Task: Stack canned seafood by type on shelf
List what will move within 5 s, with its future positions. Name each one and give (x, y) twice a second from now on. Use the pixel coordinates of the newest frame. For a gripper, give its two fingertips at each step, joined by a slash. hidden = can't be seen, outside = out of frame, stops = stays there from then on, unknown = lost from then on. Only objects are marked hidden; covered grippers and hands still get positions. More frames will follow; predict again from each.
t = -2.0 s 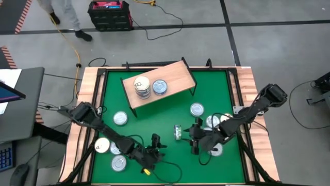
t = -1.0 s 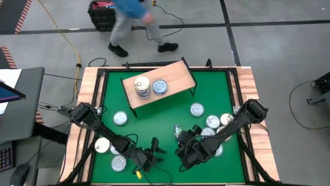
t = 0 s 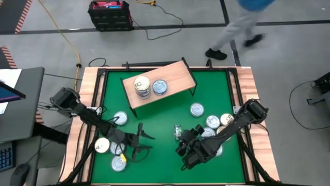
green-labeled silver can: (178, 132) hidden hidden (178, 133) (178, 134) (177, 133) (177, 132) (179, 126) (179, 125) hidden hidden
robot's right gripper: (178, 136)/(184, 130) (172, 135)/(179, 128) (172, 135)/(179, 127) (175, 140)/(182, 132) (175, 142)/(182, 135) (174, 141)/(181, 134) (171, 138)/(179, 131) (184, 134)/(190, 126) (186, 137)/(189, 127) (179, 129)/(181, 118) (177, 129)/(179, 119)

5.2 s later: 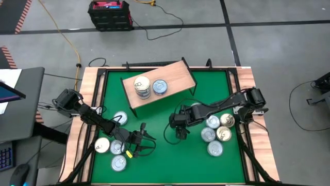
green-labeled silver can: hidden hidden (180, 113) (179, 101) (178, 82) (177, 76) (175, 77) stops
silver can: (197, 110) (197, 110) (197, 110) (197, 110) (197, 110) (197, 110) (197, 110) (197, 110) (197, 110) (197, 110) (190, 116)
robot's left gripper: (156, 141)/(154, 148) (156, 140)/(154, 147) (155, 143)/(153, 151) (150, 153)/(147, 161) (151, 152)/(148, 160) (151, 152)/(148, 159) (151, 152)/(148, 160) (151, 151)/(149, 158) (153, 147)/(151, 154) stops
robot's right gripper: (177, 130)/(179, 120) (179, 131)/(181, 123) (181, 128)/(182, 123) (180, 103)/(182, 98) (177, 81)/(179, 77) (173, 80)/(176, 78) (177, 78)/(182, 76) (189, 94)/(193, 87) (199, 111)/(202, 103) (206, 96)/(212, 90) (195, 111)/(199, 104)

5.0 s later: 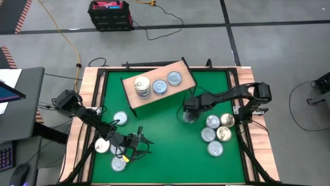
silver can: (190, 116) (182, 125) (178, 130) (177, 133) (174, 141) (172, 149) (172, 149) (171, 149) (171, 150) (172, 151) (174, 142)
robot's left gripper: (154, 145)/(152, 152) (153, 145)/(151, 152) (154, 142)/(153, 149) (154, 142)/(152, 149) (155, 145)/(154, 152) (162, 149)/(162, 156) (163, 145)/(163, 154) (164, 146)/(164, 155) (165, 147)/(165, 156) (168, 147)/(167, 156) (169, 138)/(169, 147)
robot's right gripper: (195, 111)/(199, 104) (178, 131)/(180, 121) (182, 133)/(185, 124) (186, 134)/(189, 125) (178, 145)/(179, 135) (184, 152)/(184, 142) (181, 154)/(182, 144) (180, 156)/(181, 146) (177, 157)/(178, 147) (176, 156)/(177, 146) (178, 148)/(179, 137)

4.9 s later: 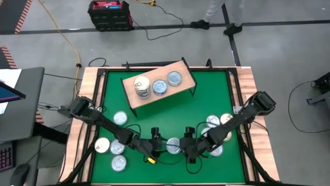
silver can: (174, 146) (174, 129) (176, 108) (181, 88) (181, 81) (178, 76) (177, 75) (176, 72) (177, 68) stops
robot's left gripper: (169, 140)/(169, 150) (170, 123)/(171, 133) (172, 105)/(174, 114) (175, 87)/(180, 95) (175, 81)/(180, 88) (171, 77)/(177, 83) (169, 77)/(175, 83) (169, 80)/(175, 86) (175, 95)/(179, 103) (176, 119)/(178, 128) (170, 124)/(171, 133)
robot's right gripper: (178, 150)/(178, 140) (179, 132)/(179, 122) (180, 113)/(181, 103) (182, 98)/(185, 88) (183, 90)/(186, 80) (181, 84)/(184, 75) (181, 83)/(184, 74) (182, 85)/(184, 76) (185, 81)/(188, 72) (182, 71)/(185, 62) (177, 64)/(181, 55)

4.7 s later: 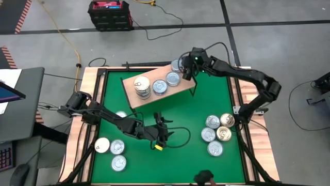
green-labeled silver can: (173, 79) (173, 79) (172, 81) (172, 88) (173, 89) (173, 89) (173, 89) (172, 91) (172, 93) (173, 95) (174, 97)
silver can: (178, 66) (178, 66) (177, 68) (176, 75) (177, 77) (177, 77) (177, 77) (177, 79) (176, 80) stops
robot's left gripper: (173, 122)/(174, 131) (169, 124)/(170, 133) (164, 122)/(166, 131) (163, 109)/(166, 117) (171, 100)/(172, 107) (175, 94)/(174, 100) (175, 89)/(173, 95) (175, 89)/(174, 95) (176, 91)/(174, 97) (176, 94)/(175, 97) (178, 96)/(177, 98)
robot's right gripper: (179, 68)/(182, 59) (178, 65)/(181, 56) (178, 76)/(179, 67) (176, 82)/(178, 73) (177, 80)/(179, 71) (178, 80)/(180, 71) (178, 80)/(180, 71) (177, 76)/(179, 68) (177, 82)/(178, 74) stops

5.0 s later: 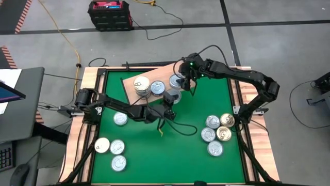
green-labeled silver can: (174, 97) (176, 89) (179, 83) (178, 82) (177, 82) (177, 82) (177, 82) (176, 83) (176, 82) (177, 81) (178, 79)
robot's left gripper: (178, 96)/(177, 98) (179, 88)/(179, 91) (183, 81)/(183, 84) (182, 80)/(181, 83) (181, 80)/(181, 84) (181, 83)/(181, 87) (181, 84)/(180, 88) (180, 84)/(179, 89) (180, 85)/(180, 90) (181, 87)/(180, 93) (179, 114)/(178, 119)
robot's right gripper: (177, 81)/(179, 73) (185, 63)/(189, 53) (192, 71)/(195, 61) (189, 87)/(191, 78) (182, 91)/(184, 82) (178, 90)/(181, 81) (179, 89)/(182, 80) (179, 88)/(182, 79) (179, 87)/(183, 78) (179, 87)/(183, 78) (192, 101)/(195, 91)

